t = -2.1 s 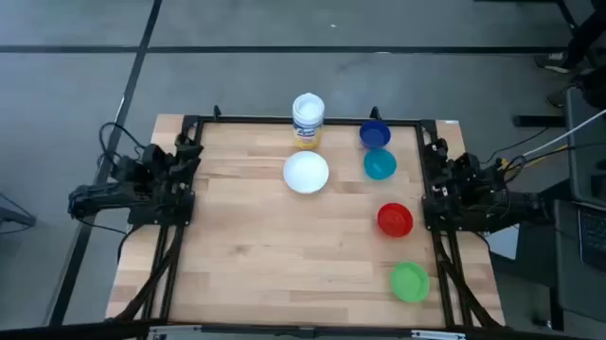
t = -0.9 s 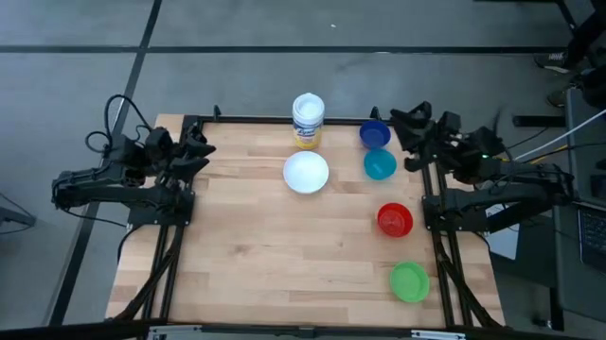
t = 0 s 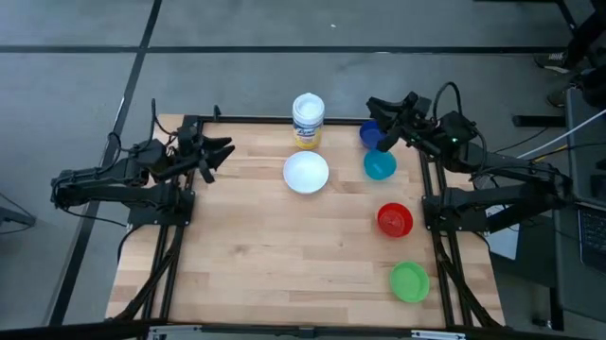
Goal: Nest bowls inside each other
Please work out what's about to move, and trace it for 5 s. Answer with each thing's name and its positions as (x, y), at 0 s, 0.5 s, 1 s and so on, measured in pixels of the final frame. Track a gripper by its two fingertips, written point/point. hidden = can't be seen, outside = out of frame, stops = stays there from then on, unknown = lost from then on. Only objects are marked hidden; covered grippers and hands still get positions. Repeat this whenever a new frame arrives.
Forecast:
white bowl: (306, 172) (306, 172) (306, 172) (306, 172) (306, 172) (306, 172) (306, 172) (306, 172) (306, 172) (304, 173) (293, 178)
teal bowl: (380, 164) (380, 164) (380, 164) (380, 164) (380, 164) (380, 164) (380, 164) (377, 165) (365, 162) (337, 151) (314, 156)
robot's left gripper: (232, 140)/(235, 147) (224, 160)/(230, 167) (223, 163)/(230, 170) (234, 180)/(240, 185) (233, 179)/(239, 184) (233, 179)/(239, 185) (233, 179)/(239, 184) (233, 179)/(239, 184) (233, 179)/(239, 185) (231, 178)/(238, 183) (233, 171)/(239, 175)
robot's right gripper: (367, 101)/(370, 98) (369, 136)/(372, 134) (371, 156)/(377, 153) (357, 165)/(361, 162) (357, 171)/(363, 168) (352, 156)/(358, 155) (365, 159)/(371, 157) (357, 166)/(363, 164) (352, 164)/(355, 164) (326, 144)/(326, 144) (306, 163)/(306, 163)

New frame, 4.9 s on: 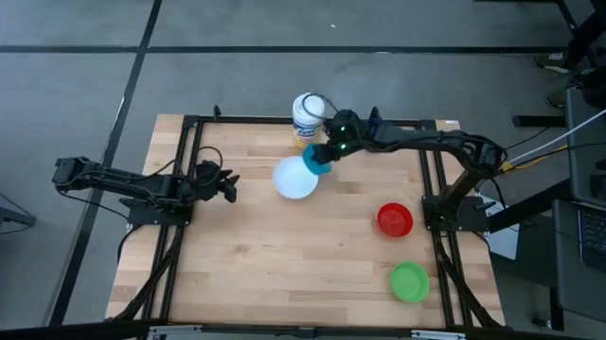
white bowl: (295, 178) (283, 181) (280, 182) (287, 188) (297, 185) (308, 180) (317, 176) stops
teal bowl: (317, 159) (299, 144) (275, 170) (291, 183) (302, 183) (311, 178) (318, 175) stops
robot's right gripper: (310, 160)/(310, 160) (295, 145)/(295, 145) (272, 169)/(272, 169) (282, 185)/(282, 185) (301, 183)/(301, 183) (311, 176)/(311, 176) (308, 177)/(314, 174) (329, 147)/(338, 142) (363, 136)/(371, 133) (360, 140)/(371, 135) (356, 140)/(365, 136)

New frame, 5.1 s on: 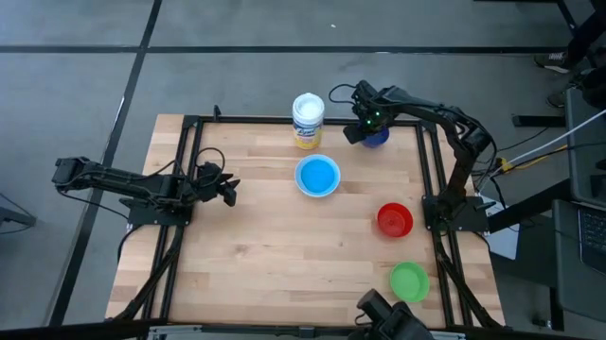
white bowl: (317, 176) (317, 176) (317, 176) (317, 176) (317, 176) (317, 176) (319, 175) (322, 174) (325, 173) (331, 169) (339, 163)
teal bowl: (318, 175) (318, 175) (318, 175) (318, 175) (318, 175) (318, 175) (320, 175) (323, 175) (326, 175) (334, 171) (341, 165)
dark blue bowl: (373, 133) (375, 135) (377, 137) (370, 112) (336, 133) (319, 165) (320, 171) (323, 172) (327, 173) (336, 169) (343, 164)
robot's right gripper: (356, 140)/(365, 136) (357, 138)/(366, 135) (362, 150)/(366, 148) (355, 110)/(355, 110) (327, 138)/(327, 138) (306, 178)/(306, 178) (316, 178)/(316, 178) (317, 181)/(318, 179) (312, 173)/(320, 166) (324, 174)/(329, 170) (335, 168)/(336, 168)

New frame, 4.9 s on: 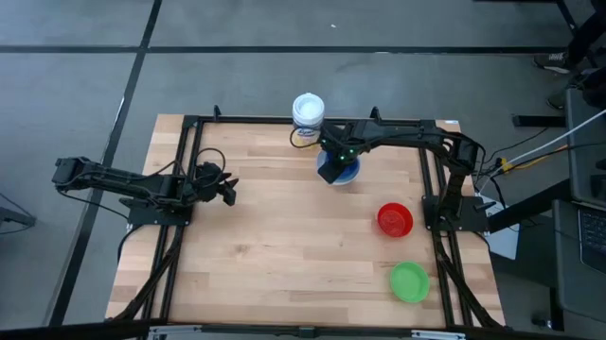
red bowl: (395, 220) (395, 220) (395, 220) (395, 220) (394, 219) (392, 217) (390, 216) (384, 210) (374, 200) (363, 189) (353, 176)
robot's right gripper: (334, 170)/(337, 167) (328, 177)/(335, 170) (332, 175)/(340, 167) (369, 225)/(378, 219) (372, 227)/(381, 223) (373, 227)/(382, 223) (371, 220)/(372, 220) (370, 222)/(371, 221) (372, 225)/(376, 224) (355, 206)/(355, 206) (344, 174)/(344, 174)

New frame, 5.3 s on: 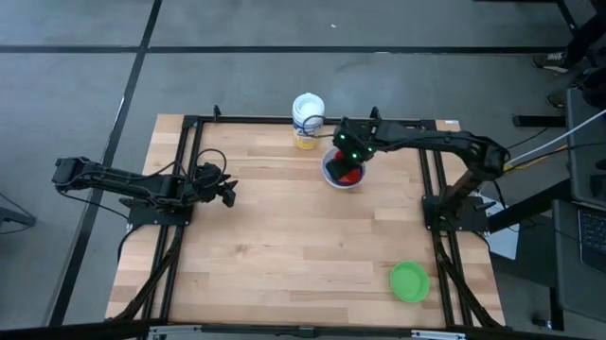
green bowl: (409, 281) (409, 281) (409, 281) (409, 281) (409, 281) (409, 281) (409, 281) (409, 281) (409, 281) (409, 281) (391, 269)
robot's right gripper: (337, 171)/(337, 171) (339, 165)/(339, 165) (345, 171)/(345, 171) (349, 171)/(349, 171) (345, 174)/(352, 167) (339, 171)/(348, 163) (380, 237)/(385, 227) (402, 267)/(409, 259) (406, 268)/(412, 260) (405, 266)/(410, 259) (402, 264)/(406, 258)

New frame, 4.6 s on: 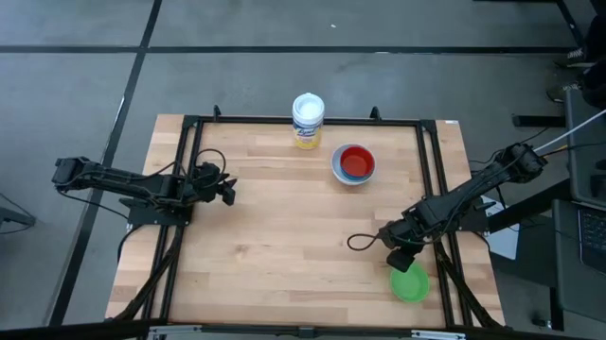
green bowl: (409, 281) (386, 266) (363, 250) (344, 224) (345, 169) (357, 164) stops
robot's left gripper: (230, 175)/(237, 179) (230, 175)/(237, 179) (229, 175)/(236, 180) (229, 175)/(236, 180) (229, 175)/(236, 180) (229, 175)/(236, 180) (229, 175)/(236, 180) (229, 175)/(236, 180) (245, 157)/(249, 163) (174, 105)/(173, 116) (138, 124)/(128, 134)
robot's right gripper: (404, 265)/(409, 258) (402, 263)/(406, 257) (390, 263)/(390, 262) (352, 218)/(352, 218) (360, 165)/(360, 165) (375, 162)/(375, 162) (372, 164)/(373, 164) (366, 162)/(376, 162) (338, 124)/(344, 119) (365, 96)/(366, 88) (418, 129)/(417, 122)

